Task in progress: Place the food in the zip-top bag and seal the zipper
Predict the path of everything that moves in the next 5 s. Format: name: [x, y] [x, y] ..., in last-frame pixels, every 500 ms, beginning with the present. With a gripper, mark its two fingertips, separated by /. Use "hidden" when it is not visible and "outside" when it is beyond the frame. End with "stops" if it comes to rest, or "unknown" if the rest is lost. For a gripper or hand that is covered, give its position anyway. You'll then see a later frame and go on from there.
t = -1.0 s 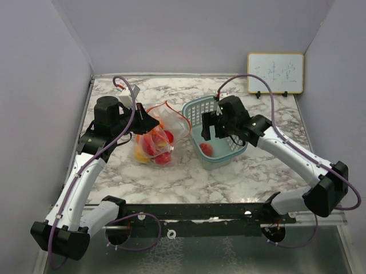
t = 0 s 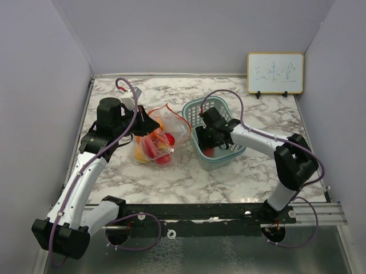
clear zip-top bag with orange zipper: [165, 135] [168, 136] [171, 136] [175, 137] [175, 139] [172, 139] [170, 136] [170, 138] [172, 140] stops
pinkish-red peach: [208, 151] [202, 148] [196, 145] [190, 142] [186, 142] [184, 142] [180, 136] [177, 135] [178, 136] [181, 137] [181, 137]
robot's left gripper: [159, 124]/[159, 124] [160, 123]/[160, 123] [162, 124]/[162, 124] [166, 123]/[166, 123] [176, 129]/[177, 129] [177, 123]/[177, 123] [174, 121]/[176, 123] [150, 114]/[164, 130] [136, 110]/[153, 115] [157, 124]/[164, 141] [161, 118]/[168, 131]
robot's right gripper: [201, 148]/[211, 145] [189, 122]/[197, 115] [166, 134]/[176, 124] [179, 136]/[186, 115] [185, 158]/[182, 136] [181, 167]/[180, 151] [179, 143]/[179, 142] [175, 123]/[175, 122] [175, 123]/[175, 122] [174, 124]/[175, 123] [172, 128]/[172, 127]

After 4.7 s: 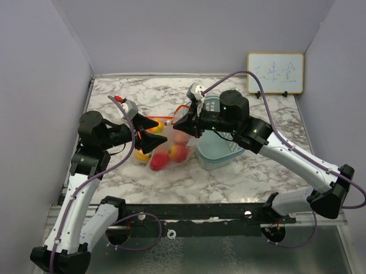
clear zip-top bag with orange zipper: [173, 142] [173, 142] [173, 143] [172, 143] [172, 146] [172, 147] [173, 146] [173, 147] [173, 147] [169, 146] [158, 140]
pinkish-red peach: [181, 137] [181, 138] [181, 138] [180, 138] [180, 143] [181, 146] [181, 147] [181, 148] [182, 149] [180, 152] [173, 146]
robot's left gripper: [160, 124]/[167, 138] [164, 121]/[169, 130] [171, 127]/[172, 129] [170, 131]/[170, 131] [169, 129]/[169, 129] [168, 130]/[168, 130] [168, 133]/[168, 133] [168, 133]/[168, 133] [167, 133]/[168, 133] [163, 130]/[163, 130] [144, 116]/[144, 116]
robot's right gripper: [173, 126]/[173, 125] [171, 128]/[171, 127] [170, 127]/[170, 126] [171, 127]/[175, 117] [165, 140]/[163, 125] [161, 134]/[159, 120] [160, 124]/[159, 117] [163, 131]/[161, 122] [160, 128]/[160, 126] [167, 126]/[167, 124] [183, 124]/[183, 123]

